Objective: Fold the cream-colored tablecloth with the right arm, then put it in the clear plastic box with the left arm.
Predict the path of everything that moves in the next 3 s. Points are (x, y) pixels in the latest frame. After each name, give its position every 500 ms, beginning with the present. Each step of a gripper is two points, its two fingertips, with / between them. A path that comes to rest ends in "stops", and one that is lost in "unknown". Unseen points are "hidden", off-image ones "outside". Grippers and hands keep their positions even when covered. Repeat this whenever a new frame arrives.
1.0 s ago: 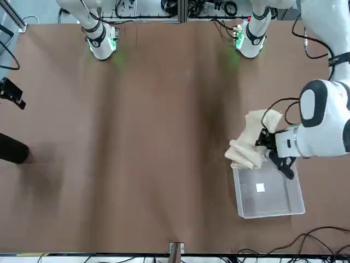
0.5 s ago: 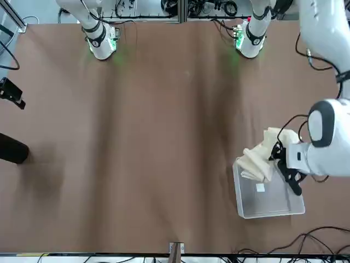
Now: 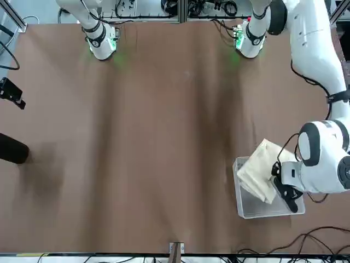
cream-colored tablecloth: (266, 170) (266, 174) (265, 179) (264, 184) stops
right gripper: (271, 176)/(274, 178) (271, 180)/(274, 182) (270, 181)/(281, 184) (270, 182)/(288, 186) (287, 168)/(311, 170) (304, 134)/(329, 133) (292, 102)/(316, 101)

